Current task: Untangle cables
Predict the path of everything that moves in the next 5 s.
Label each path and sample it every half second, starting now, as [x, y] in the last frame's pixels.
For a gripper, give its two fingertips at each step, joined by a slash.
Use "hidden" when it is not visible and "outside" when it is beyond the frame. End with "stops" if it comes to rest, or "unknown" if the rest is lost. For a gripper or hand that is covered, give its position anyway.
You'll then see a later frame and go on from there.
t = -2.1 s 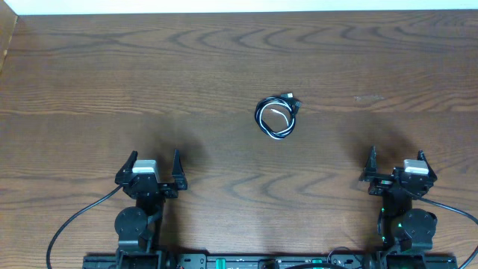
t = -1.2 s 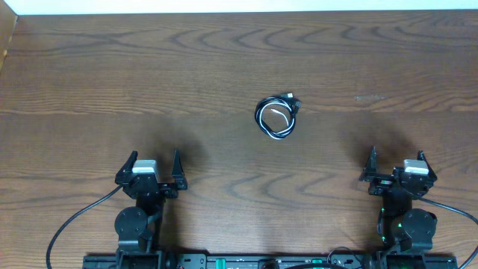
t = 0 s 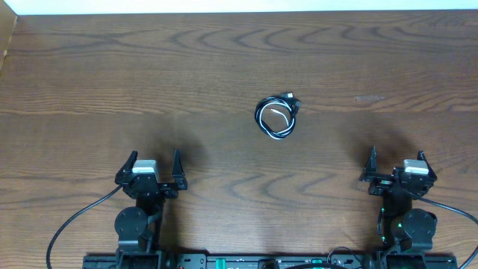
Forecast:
robot's left gripper: [137, 152]/[177, 152] [137, 152]/[177, 152] [149, 150]/[188, 156] [150, 156]/[192, 171] [152, 135]/[193, 147] [169, 121]/[188, 128] [158, 95]/[198, 107] [216, 74]/[243, 88] [256, 95]/[283, 108] [250, 92]/[280, 100] [252, 89]/[276, 95]
robot's right gripper: [372, 148]/[416, 152] [372, 148]/[416, 152] [368, 149]/[411, 151] [373, 165]/[421, 164] [378, 169]/[432, 161] [350, 106]/[391, 97] [349, 101]/[389, 93] [347, 102]/[387, 93] [380, 96]/[424, 108] [360, 101]/[398, 112] [359, 106]/[397, 115]

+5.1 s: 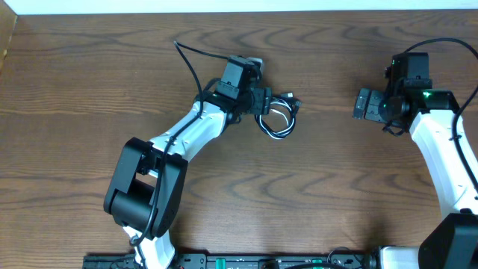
black cable: [277, 115] [279, 118] [284, 125] [271, 108] [298, 106] [305, 108] [306, 106] [323, 105] [325, 109] [310, 116] [302, 118]
white cable: [276, 118] [278, 121] [282, 129] [267, 114] [294, 115] [301, 116] [302, 113] [321, 108] [324, 110] [308, 117] [302, 121]
robot's left gripper: [250, 92]/[272, 97] [254, 109]/[273, 116] [266, 117]/[267, 118] [272, 95]/[274, 95] [298, 91]/[299, 91] [310, 97]/[310, 97] [306, 95]/[307, 95] [292, 97]/[293, 97] [260, 100]/[273, 101] [282, 92]/[298, 99] [295, 101]/[296, 102]
robot's right gripper: [359, 107]/[397, 116] [356, 110]/[393, 119] [355, 110]/[393, 119] [346, 114]/[383, 119] [316, 126]/[338, 119] [310, 119]/[333, 105] [303, 106]/[326, 91] [325, 103]/[325, 103] [352, 106]/[352, 106] [322, 114]/[322, 114] [319, 115]/[319, 115]

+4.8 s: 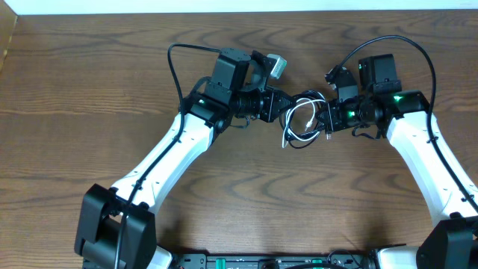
black cable: [302, 117] [300, 116] [293, 104] [304, 104] [313, 106] [301, 118] [227, 113] [248, 110] [270, 106] [273, 105] [272, 110]
white cable: [302, 120] [297, 120] [286, 111] [301, 108] [315, 111] [309, 123] [238, 119] [256, 116] [274, 113] [277, 114] [276, 120]
robot's left gripper: [295, 101]/[296, 101] [293, 94]/[294, 94] [298, 94]/[299, 95] [308, 90]/[308, 90] [310, 88]/[310, 87] [276, 98]/[277, 97] [205, 92]/[207, 91] [244, 95]/[245, 95] [281, 85]/[282, 85] [284, 82]/[285, 82] [285, 88]/[286, 88]
robot's right gripper: [318, 115]/[318, 115] [310, 118]/[334, 113] [311, 100]/[339, 105] [314, 96]/[331, 100] [324, 98]/[324, 98] [358, 112]/[358, 112] [374, 122]/[374, 122] [313, 122]/[320, 120] [294, 121]/[300, 118] [280, 122]/[286, 118] [277, 112]/[283, 108]

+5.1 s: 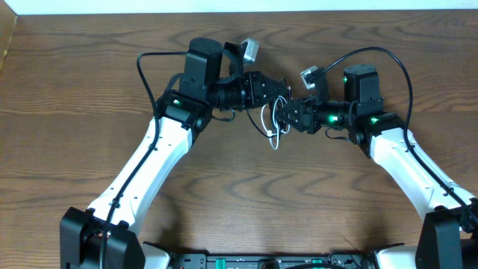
black cable: [272, 111] [268, 110] [273, 110] [288, 112] [281, 113] [231, 120] [261, 118] [261, 120] [263, 119] [266, 117] [267, 117]
white cable: [276, 121] [269, 123] [277, 120] [302, 119] [298, 115] [237, 124] [264, 120] [264, 121] [265, 121] [268, 118] [269, 118]
robot's left gripper: [284, 88]/[285, 87] [283, 86]/[284, 86] [283, 86]/[284, 86] [244, 102]/[245, 102] [215, 119]/[216, 119] [197, 118]/[204, 116] [236, 129]/[249, 130] [232, 125]/[246, 126] [251, 130]/[265, 128] [264, 137]/[275, 130] [262, 131]/[263, 131]
robot's right gripper: [277, 113]/[283, 108] [263, 118]/[269, 114] [277, 114]/[277, 114] [307, 108]/[307, 108] [362, 101]/[362, 101] [377, 111]/[377, 111] [371, 125]/[372, 125] [371, 128]/[376, 129] [369, 132]/[374, 133] [368, 136]/[371, 137] [364, 140]/[366, 140]

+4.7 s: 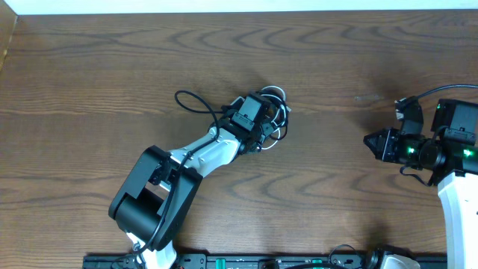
black cable: [267, 116] [267, 119] [266, 116] [277, 119] [289, 130] [296, 139] [308, 145] [318, 147] [323, 148] [324, 148] [329, 152]
white cable: [269, 116] [268, 119] [265, 121] [274, 126] [289, 134] [298, 138] [310, 142] [317, 144] [321, 146] [321, 146] [326, 150]
robot's left gripper: [265, 130]/[266, 130] [257, 135]/[258, 134] [255, 108]/[256, 107] [271, 110]/[272, 110] [286, 119]/[287, 118] [248, 97]/[249, 97] [211, 106]/[219, 102] [268, 120]/[276, 122] [304, 137]/[308, 141] [307, 137]/[312, 141] [306, 135]/[313, 140]
robot's right gripper: [365, 139]/[368, 139] [364, 139]/[367, 139] [350, 147]/[354, 147] [310, 135]/[320, 128] [299, 128]/[302, 127] [347, 146]/[347, 146] [335, 133]/[335, 133] [332, 121]/[332, 121] [334, 123]/[334, 123] stops

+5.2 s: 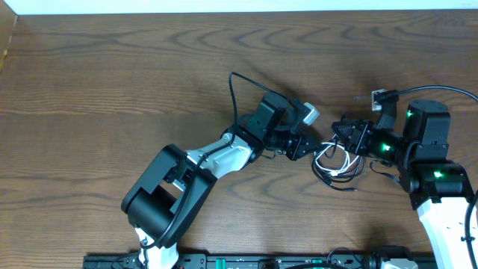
black cable: [339, 158] [334, 158] [335, 158] [327, 151] [296, 132] [275, 131] [277, 128] [277, 126] [273, 133] stops
white cable: [336, 158] [328, 158] [329, 159] [313, 146] [278, 116] [268, 116] [275, 111] [283, 100] stops
robot's left gripper: [319, 144]/[322, 147] [322, 145]/[323, 146] [314, 147]/[322, 157] [306, 138]/[307, 139] [269, 94]/[270, 95] [268, 103]/[269, 103] [278, 86]/[278, 87] [281, 74]/[281, 75] [281, 75]/[281, 76] [284, 74]/[284, 75] [287, 73]/[287, 74]
robot's right gripper: [333, 125]/[333, 125] [332, 132]/[332, 132] [333, 132]/[333, 132] [342, 141]/[342, 141] [377, 166]/[384, 172] [317, 135]/[344, 133] [292, 153]/[312, 138] [280, 153]/[298, 128] [258, 144]/[273, 118] [252, 131]/[268, 109] [272, 127]/[272, 127]

